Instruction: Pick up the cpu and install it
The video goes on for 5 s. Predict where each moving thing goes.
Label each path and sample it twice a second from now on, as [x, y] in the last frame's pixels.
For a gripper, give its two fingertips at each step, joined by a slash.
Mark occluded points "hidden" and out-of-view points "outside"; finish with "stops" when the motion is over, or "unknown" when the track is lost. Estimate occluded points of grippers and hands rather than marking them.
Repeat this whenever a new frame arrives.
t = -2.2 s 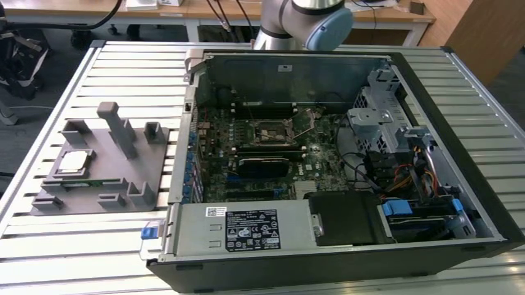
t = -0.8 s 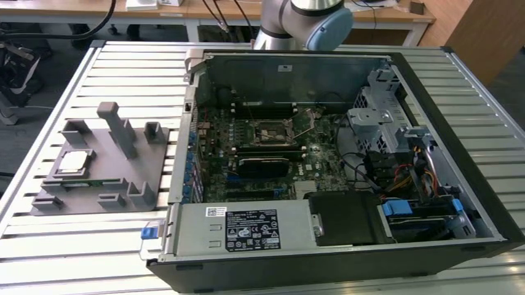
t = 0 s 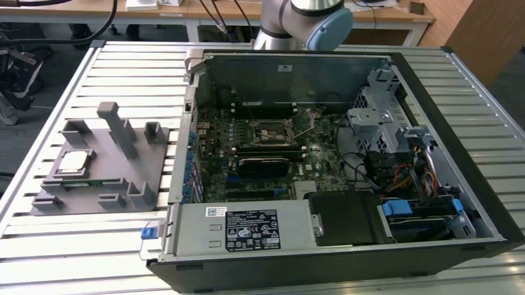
gripper: [31, 112]/[30, 112] [31, 112]/[31, 112] [31, 112]/[31, 112] [32, 113]/[31, 113] [32, 114]/[32, 114] [33, 116]/[33, 116] [35, 119]/[35, 119] [37, 121]/[37, 121] [40, 125]/[39, 125] [49, 128]/[36, 128] [56, 130]/[32, 130]

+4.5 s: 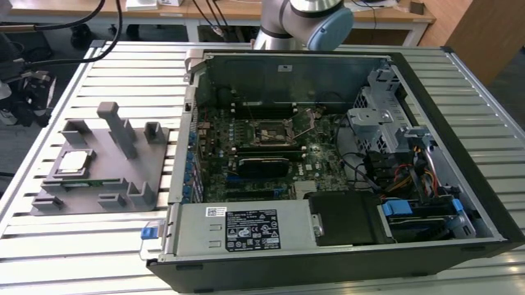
gripper: [49, 128]/[36, 128] [56, 130]/[32, 130] [63, 132]/[29, 132] [66, 135]/[32, 136] [67, 137]/[34, 138] [69, 139]/[36, 140] [70, 140]/[38, 141] [71, 141]/[38, 142] [72, 142]/[39, 144] [73, 144]/[41, 146] [75, 146]/[43, 148]

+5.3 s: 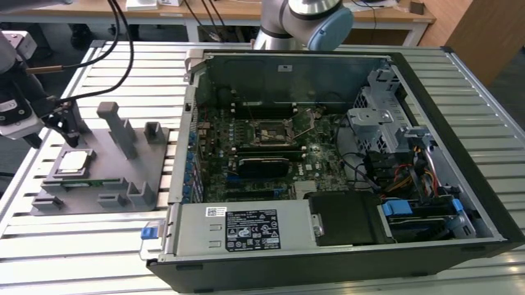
gripper: [76, 147]/[44, 149] [77, 149]/[46, 151] [79, 150]/[47, 152] [81, 151]/[50, 153] [82, 152]/[52, 154] [84, 153]/[53, 155] [85, 155]/[55, 157] [86, 156]/[56, 158] [88, 158]/[58, 160] stops

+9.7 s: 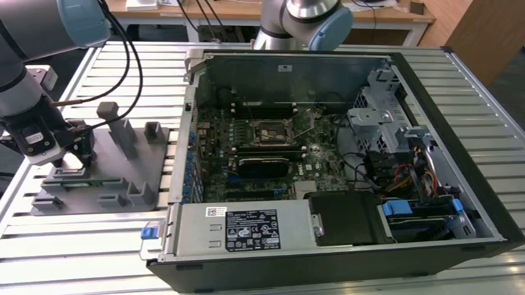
square silver CPU: [73, 162] [72, 161] [71, 159] [69, 157] [67, 155] [66, 154] [64, 153] [63, 151] [62, 149] [60, 147] [58, 145]
gripper: [89, 166]/[65, 167] [88, 165]/[64, 167] [87, 164]/[63, 165] [86, 162]/[61, 164] [84, 160]/[60, 162] [83, 159]/[59, 161] [82, 158]/[58, 160] [81, 157]/[56, 158] [80, 155]/[55, 156] [79, 153]/[54, 154] [77, 151]/[52, 152]

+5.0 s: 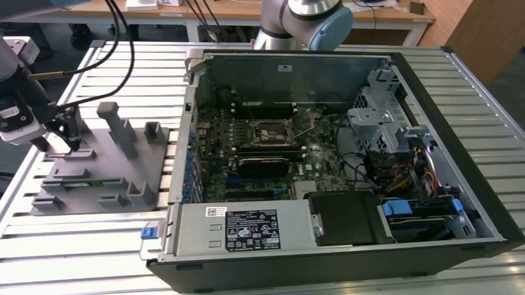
square silver CPU: [58, 145] [56, 143] [55, 141] [53, 139] [52, 138] [50, 136] [48, 134] [47, 132] [45, 130] [42, 127] [40, 125]
gripper: [77, 151]/[52, 152] [76, 149]/[50, 150] [74, 146]/[48, 148] [73, 144]/[47, 146] [72, 142]/[45, 144] [70, 140]/[44, 142] [69, 138]/[42, 140] [68, 137]/[41, 138] [67, 135]/[39, 137] [65, 133]/[38, 134] [63, 131]/[36, 132]

